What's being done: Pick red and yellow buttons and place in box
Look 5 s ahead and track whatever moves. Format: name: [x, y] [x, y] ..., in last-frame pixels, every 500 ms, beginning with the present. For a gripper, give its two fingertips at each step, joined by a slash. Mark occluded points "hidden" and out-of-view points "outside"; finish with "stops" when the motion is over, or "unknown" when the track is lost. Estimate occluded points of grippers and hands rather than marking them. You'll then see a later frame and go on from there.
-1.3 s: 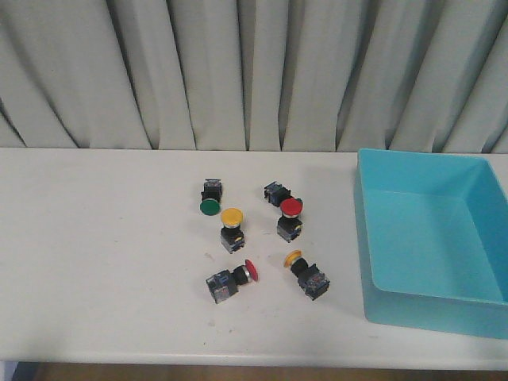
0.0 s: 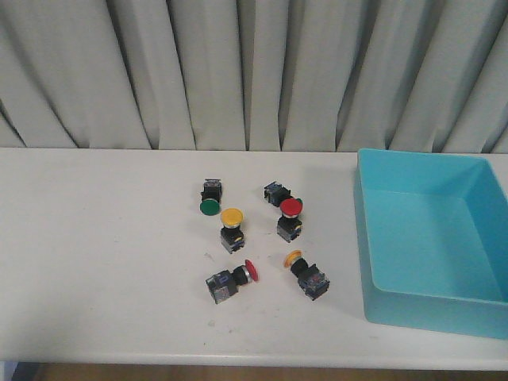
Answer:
red push button: [290, 220] [290, 220] [290, 220] [290, 220] [290, 220] [290, 220] [290, 220] [289, 219] [301, 195] [311, 139] [337, 147]
robot's left gripper: outside outside outside/[1, 101] [76, 66]/[125, 78] [262, 113]/[298, 126] [278, 173]/[308, 184] [282, 200]/[311, 210] [282, 208]/[306, 217] [294, 192]/[312, 196] [303, 105]/[326, 105] [321, 121]/[346, 121]
robot's right gripper: outside outside [493, 75]/outside [448, 131]/[505, 119] [446, 150]/[500, 142] [430, 167]/[480, 162] [430, 169]/[479, 165] [429, 169]/[478, 166] [428, 174]/[477, 167] [332, 217]/[366, 182] [325, 193]/[362, 160]

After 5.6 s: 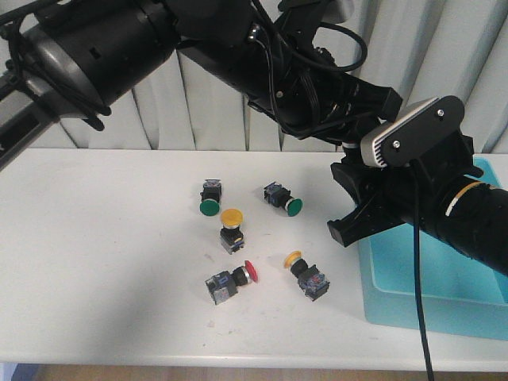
red push button: [356, 162] [356, 160] [371, 171] [387, 183] [398, 198] [389, 229] [386, 241] stops
robot's left gripper: [353, 139]/[381, 142] [351, 127]/[380, 133] [305, 75]/[339, 94] [124, 1]/[130, 5] [132, 134]/[132, 134] [141, 136]/[141, 136] [156, 108]/[166, 116] [206, 63]/[240, 72] [239, 140]/[268, 145] [216, 190]/[243, 192] [220, 214]/[246, 217]
robot's right gripper: [334, 172]/[352, 159] [335, 167]/[353, 154] [350, 165]/[369, 154] [407, 180]/[426, 176] [385, 216]/[400, 215] [378, 242]/[396, 239] [382, 201]/[412, 196] [417, 145]/[453, 139] [430, 136]/[468, 130] stops

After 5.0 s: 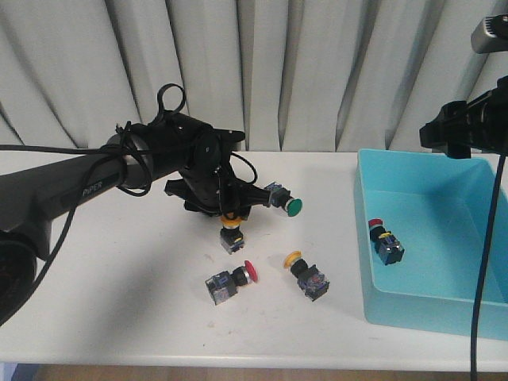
yellow push button: [232, 230] [232, 230] [250, 211] [268, 191] [286, 171] [298, 181] [315, 181] [316, 185] [317, 183] [410, 140] [430, 172]
robot's left gripper: [220, 213]/[246, 216] [218, 226]/[244, 229] [223, 223]/[242, 226] [232, 213]/[251, 216] [271, 160]/[292, 157] [286, 176]/[308, 170] [309, 177]/[331, 168] [311, 177]/[331, 174] [306, 173]/[336, 174] [288, 161]/[314, 169] [204, 70]/[204, 70]
robot's right gripper: [427, 137]/[465, 131] [427, 137]/[465, 131] [427, 137]/[465, 131] [396, 164]/[430, 151] [314, 212]/[340, 184] [301, 213]/[327, 184] [298, 208]/[324, 183] [303, 201]/[319, 186] [304, 201]/[319, 187] [381, 162]/[401, 154] [478, 132]/[498, 130]

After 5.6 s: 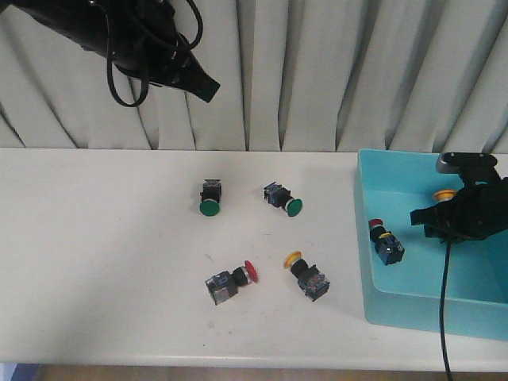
yellow push button: [451, 214] [440, 233] [438, 239] [436, 244] stops
robot's left gripper: [189, 75]/[189, 75] [189, 75]/[189, 75] [190, 75]/[190, 75] [190, 73]/[190, 73] [187, 80]/[187, 80] [170, 75]/[170, 75] outside outside outside stops
robot's right gripper: [428, 233]/[442, 233] [420, 243]/[445, 243] [448, 142]/[481, 142] outside outside stops

